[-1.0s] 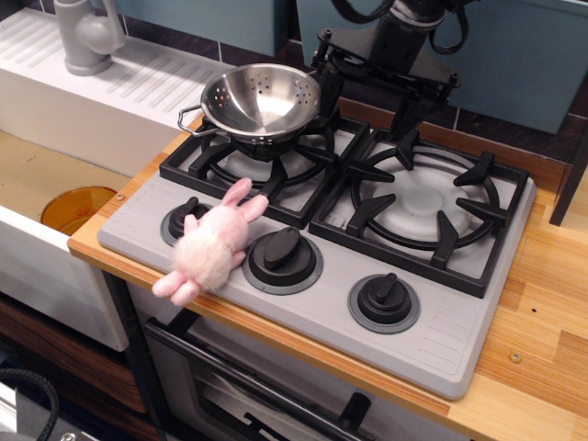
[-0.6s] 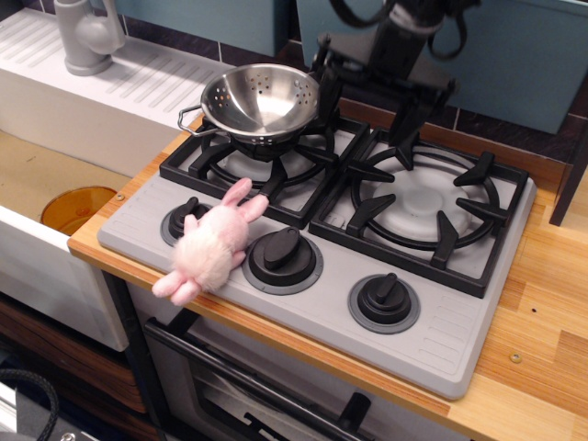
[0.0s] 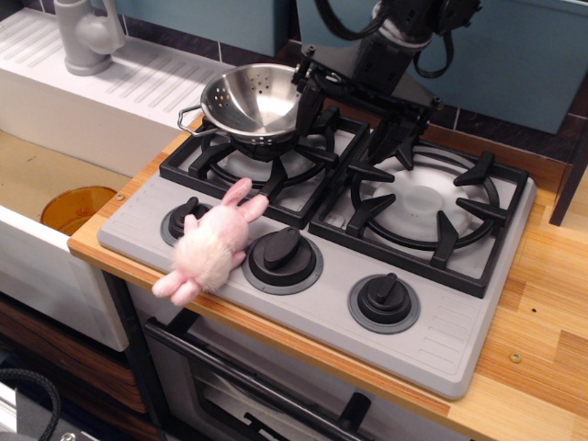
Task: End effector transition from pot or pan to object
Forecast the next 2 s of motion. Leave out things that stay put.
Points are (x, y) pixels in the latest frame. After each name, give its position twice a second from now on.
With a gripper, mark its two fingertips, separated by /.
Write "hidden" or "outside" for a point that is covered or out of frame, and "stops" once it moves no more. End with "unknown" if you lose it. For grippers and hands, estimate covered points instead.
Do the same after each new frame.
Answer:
black robot gripper: (302, 133)/(373, 161) (274, 136)/(350, 167) (244, 162)/(321, 192) (200, 170)/(270, 197) (196, 179)/(266, 202)

